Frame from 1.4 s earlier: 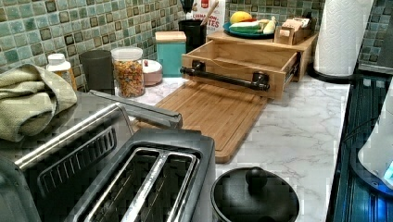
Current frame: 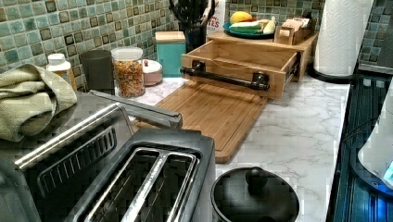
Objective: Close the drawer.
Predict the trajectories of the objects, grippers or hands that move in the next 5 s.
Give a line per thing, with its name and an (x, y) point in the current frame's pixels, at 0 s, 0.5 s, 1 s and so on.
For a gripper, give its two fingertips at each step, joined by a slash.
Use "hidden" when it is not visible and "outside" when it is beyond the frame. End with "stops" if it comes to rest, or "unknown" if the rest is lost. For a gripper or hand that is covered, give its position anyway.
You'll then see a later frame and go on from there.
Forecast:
wooden drawer with black handle: (240, 67) (240, 67) (240, 67) (240, 67) (241, 66) (244, 63) (254, 56) (257, 54) stops
black robot gripper: (193, 50)/(195, 48) (205, 72)/(208, 71) (208, 86)/(212, 85) (206, 86)/(210, 85) (209, 85)/(212, 84) (213, 81)/(217, 80) (229, 68)/(233, 67) (234, 64)/(237, 64) stops

